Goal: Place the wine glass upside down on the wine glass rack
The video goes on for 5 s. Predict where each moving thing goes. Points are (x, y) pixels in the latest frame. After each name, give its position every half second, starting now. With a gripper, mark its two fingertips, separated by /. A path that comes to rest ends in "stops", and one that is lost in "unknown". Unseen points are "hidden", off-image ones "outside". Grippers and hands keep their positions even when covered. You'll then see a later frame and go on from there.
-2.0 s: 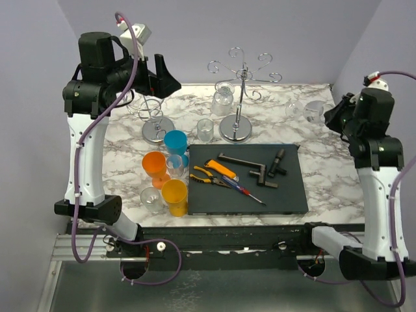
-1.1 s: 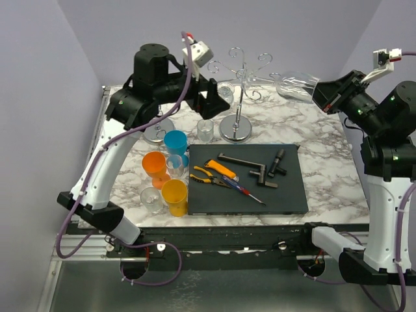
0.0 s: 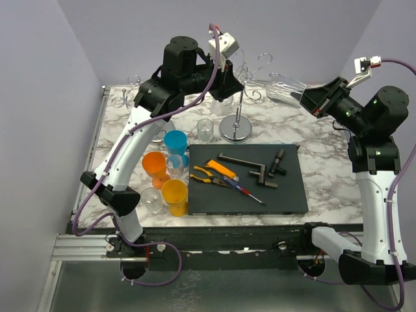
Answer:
clear wine glass: (277, 89) (263, 98) (248, 114) (243, 125) (241, 127) (242, 124) (245, 123) (252, 118) (263, 112) (264, 109) (259, 104)
robot's left gripper: (241, 84)/(242, 85) (232, 78)/(233, 78) (222, 85)/(223, 86) (225, 91)/(225, 92) (230, 91)/(230, 92) (233, 89)/(233, 90) (240, 90)/(238, 104) (232, 78)/(235, 113) (204, 71)/(219, 105) (203, 76)/(218, 108) (201, 76)/(217, 109)
robot's right gripper: (293, 92)/(294, 92) (286, 107)/(293, 106) (288, 110)/(302, 107) (273, 111)/(281, 104) (243, 127)/(252, 113) (232, 145)/(240, 130) (234, 145)/(242, 133) (239, 134)/(253, 125) (250, 129)/(265, 123) (253, 125)/(268, 120) (248, 119)/(261, 114)

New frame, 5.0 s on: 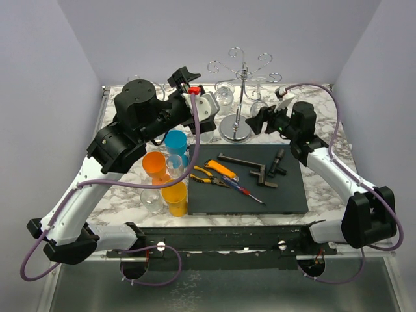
clear wine glass: (259, 104) (255, 105) (252, 106) (253, 108) (255, 114) (256, 116) (254, 114) (249, 112) (254, 117) (250, 111) (248, 109)
robot's left gripper: (201, 76)/(217, 109) (201, 77)/(217, 109) (202, 77)/(217, 109) (204, 77)/(219, 110) (205, 78)/(220, 110) (205, 78)/(220, 110) (208, 80)/(223, 111) (209, 71)/(229, 100) (225, 69)/(244, 86) (238, 65)/(258, 78) (232, 66)/(249, 73)
robot's right gripper: (247, 120)/(261, 114) (244, 120)/(257, 113) (243, 123)/(255, 115) (244, 124)/(256, 115) (244, 131)/(256, 123) (244, 131)/(255, 125) (245, 136)/(260, 128) (257, 125)/(275, 117) (275, 74)/(296, 72) (273, 68)/(290, 70) (275, 69)/(289, 72)

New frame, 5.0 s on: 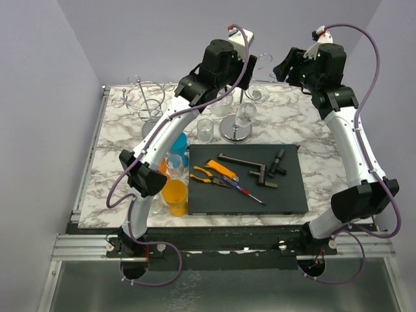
clear wine glass: (248, 109) (253, 116) (250, 112) (250, 118) (244, 117) (240, 114) (241, 113) (240, 115) (240, 116) (237, 114) (231, 112)
chrome wine glass rack with curled arms: (240, 97) (240, 97) (240, 97) (243, 98) (246, 98) (248, 99) (248, 99) (248, 99) (248, 99) (251, 99) (253, 100)
clear glass goblet: (223, 100) (223, 100) (223, 100) (222, 100) (221, 95) (222, 91) (222, 91) (222, 91) (222, 91) hidden hidden
robot's left gripper: (232, 66)/(249, 74) (238, 64)/(254, 71) (242, 70)/(250, 73) (245, 69)/(249, 71) (250, 70)/(252, 71) (250, 69)/(252, 70) (251, 70)/(253, 71) (251, 70)/(253, 71) (252, 70)/(254, 71) stops
robot's right gripper: (275, 69)/(289, 72) (275, 75)/(284, 77) (278, 75)/(280, 76) (280, 81)/(281, 81) (282, 88)/(283, 88) (278, 89)/(289, 95) (286, 68)/(301, 76) (282, 68)/(288, 73) (285, 72)/(285, 73) (289, 78)/(289, 78) (290, 88)/(291, 89)

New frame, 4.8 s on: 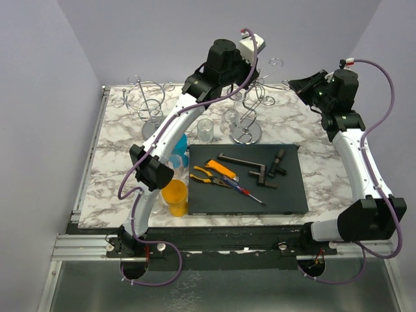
clear wine glass: (231, 116) (229, 107) (223, 100) (223, 98) (227, 101) (225, 102) (226, 103) (232, 105) (238, 101) (243, 101) (242, 98)
chrome wine glass rack with curled arms: (252, 99) (255, 100) (252, 98) (252, 98) (254, 99) (254, 99) (255, 99) (258, 100) stops
robot's left gripper: (254, 71)/(255, 72) (255, 72)/(256, 73) (252, 69)/(253, 70) (246, 65)/(247, 65) (253, 68)/(254, 69) (255, 70)/(256, 70) (256, 70)/(257, 71) (261, 72)/(262, 73) (263, 72)/(264, 72) stops
robot's right gripper: (290, 84)/(291, 85) (289, 95)/(290, 96) (284, 92)/(292, 99) (285, 74)/(298, 83) (290, 68)/(301, 77) (287, 65)/(292, 71) (288, 69)/(289, 70) (296, 76)/(296, 77) (299, 79)/(300, 80) (298, 83)/(299, 84) (298, 88)/(299, 89)

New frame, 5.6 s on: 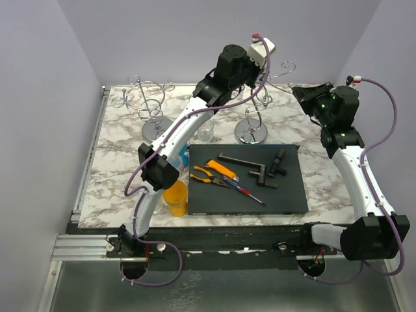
robot's left gripper: (262, 68)/(262, 69) (258, 63)/(264, 68) (253, 47)/(266, 58) (257, 60)/(269, 74) (262, 69)/(269, 79) (268, 77)/(270, 81) (270, 82)/(271, 83) (265, 74)/(270, 81) (264, 59)/(273, 72) (266, 67)/(273, 78) (267, 68)/(271, 76)
robot's right gripper: (292, 92)/(293, 93) (287, 92)/(292, 98) (288, 93)/(294, 99) (291, 93)/(295, 97) (294, 93)/(296, 96) (295, 90)/(298, 92) (297, 89)/(300, 91) (298, 88)/(301, 90) (295, 86)/(306, 93) (295, 86)/(304, 95) (296, 91)/(298, 93)

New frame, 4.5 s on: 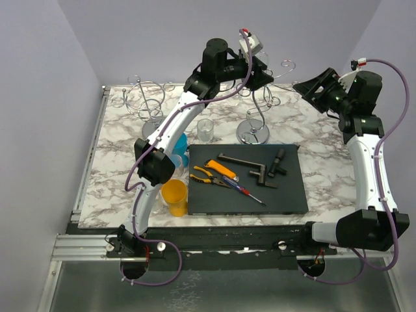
clear glass goblet: (259, 66) (256, 66) (252, 66) stops
robot's left gripper: (266, 67)/(273, 78) (267, 68)/(271, 76) (265, 67)/(268, 72) (259, 56)/(273, 75) (176, 36)/(203, 55) (139, 78)/(169, 90) (135, 89)/(165, 96) (136, 91)/(165, 97) (139, 93)/(167, 100) (140, 95)/(168, 103) (145, 96)/(171, 103)
robot's right gripper: (295, 86)/(304, 96) (296, 90)/(298, 93) (300, 87)/(300, 88) (300, 79)/(308, 88) (295, 69)/(308, 76) (209, 102)/(227, 99) (196, 137)/(210, 132) (197, 131)/(209, 126) (195, 132)/(206, 128) (197, 134)/(201, 133) (203, 128)/(204, 128)

